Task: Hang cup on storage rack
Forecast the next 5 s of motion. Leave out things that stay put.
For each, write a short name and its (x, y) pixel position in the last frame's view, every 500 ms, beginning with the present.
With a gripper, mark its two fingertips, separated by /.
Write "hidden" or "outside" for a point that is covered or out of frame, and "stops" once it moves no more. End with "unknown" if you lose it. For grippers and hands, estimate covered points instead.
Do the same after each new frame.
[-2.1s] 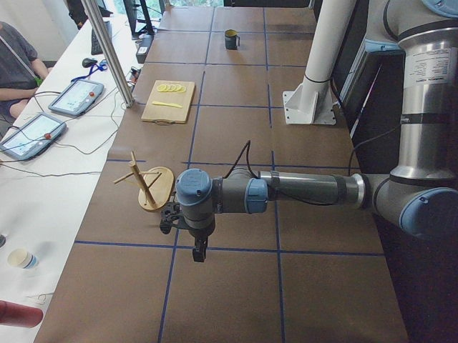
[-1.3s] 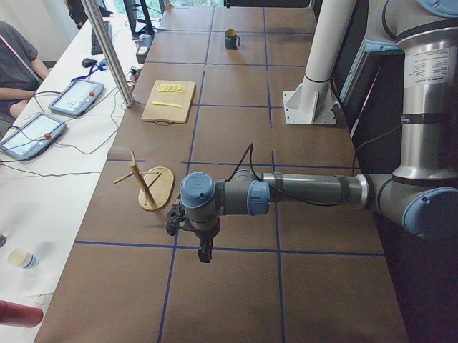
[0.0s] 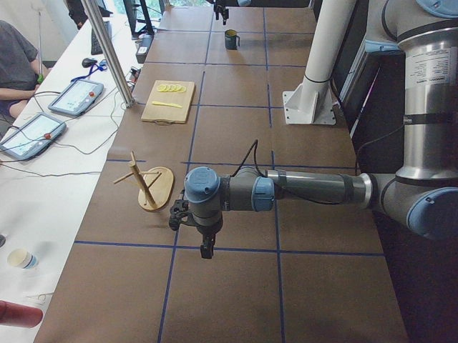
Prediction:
dark teal mug with yellow interior: (231, 40) (231, 40) (231, 40) (230, 39) (228, 38) (226, 37) (224, 47) (227, 68) (230, 88) (231, 97) (231, 99)
robot's right gripper: (225, 26)/(219, 21) (229, 30)/(223, 25) (233, 35)/(226, 30) (232, 37)/(228, 33) (229, 36)/(229, 35) (227, 33)/(226, 33) (222, 43)/(222, 43) (226, 67)/(226, 66) (232, 88)/(232, 87) (232, 94)/(233, 93) (232, 96)/(234, 92)

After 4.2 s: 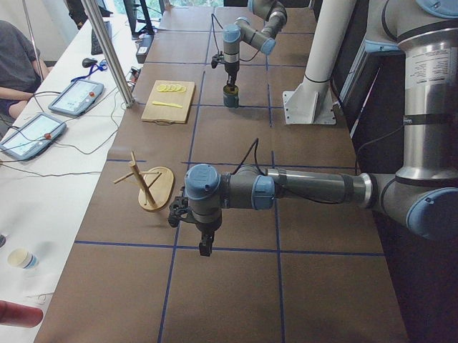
robot's left gripper: (209, 251)/(214, 226) (209, 251)/(214, 225) (209, 251)/(214, 225) (208, 250)/(214, 224) (206, 244)/(213, 219) (204, 243)/(210, 218) (194, 237)/(203, 213) (188, 226)/(200, 203) (190, 179)/(206, 162) (197, 148)/(215, 136) (209, 123)/(225, 115)
robot's right gripper: (233, 91)/(233, 90) (232, 94)/(233, 94) (231, 95)/(234, 89) (223, 77)/(225, 68) (210, 50)/(210, 42) (207, 28)/(206, 20) (219, 11)/(217, 3) (238, 5)/outside stops

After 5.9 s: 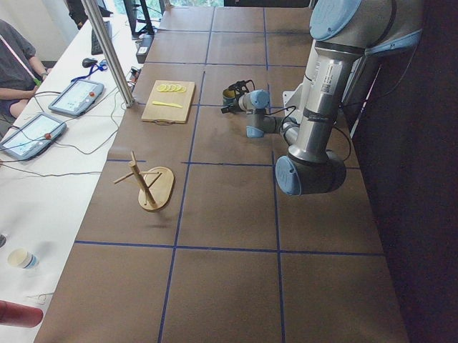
dark teal mug with yellow interior: (230, 100) (230, 100) (230, 100) (227, 97) (222, 94) (213, 90) (188, 87) (162, 84) (141, 84) (132, 99) (124, 115)
robot's left gripper: (225, 110)/(238, 104) (229, 109)/(243, 103) (231, 107)/(240, 103) (233, 105)/(237, 103) (231, 100)/(234, 98) (221, 95)/(223, 91) (204, 89)/(203, 85) (174, 82)/(171, 78) (149, 80)/(145, 77) (135, 90)/(131, 89) (134, 109)/(130, 108)

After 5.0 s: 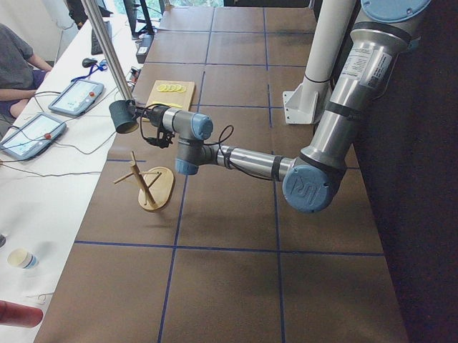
dark teal mug with yellow interior: (124, 116) (123, 131) (122, 143) (125, 147) (128, 152) (133, 156) (136, 158) stops
robot's left gripper: (134, 111)/(129, 110) (130, 128)/(126, 127) (133, 141)/(129, 140) (135, 145)/(131, 144) (137, 146)/(133, 145) (142, 150)/(138, 150) (147, 154)/(143, 154) (154, 152)/(141, 151) (165, 146)/(148, 144) (187, 148)/(172, 139) (191, 159)/(187, 139)

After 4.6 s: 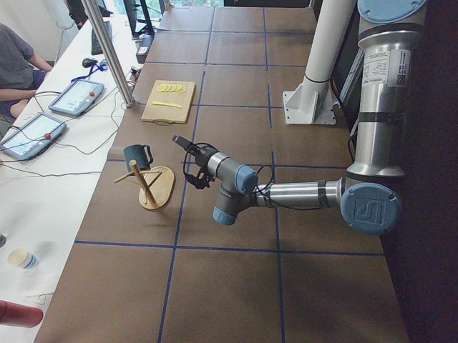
robot's left gripper: (189, 149)/(176, 137) (191, 164)/(191, 142) (186, 184)/(196, 164) (163, 209)/(180, 196) (136, 235)/(158, 234) (129, 271)/(156, 274) (174, 301)/(190, 279) (207, 268)/(207, 241) (213, 260)/(216, 233) (211, 256)/(216, 230) (213, 253)/(217, 227)

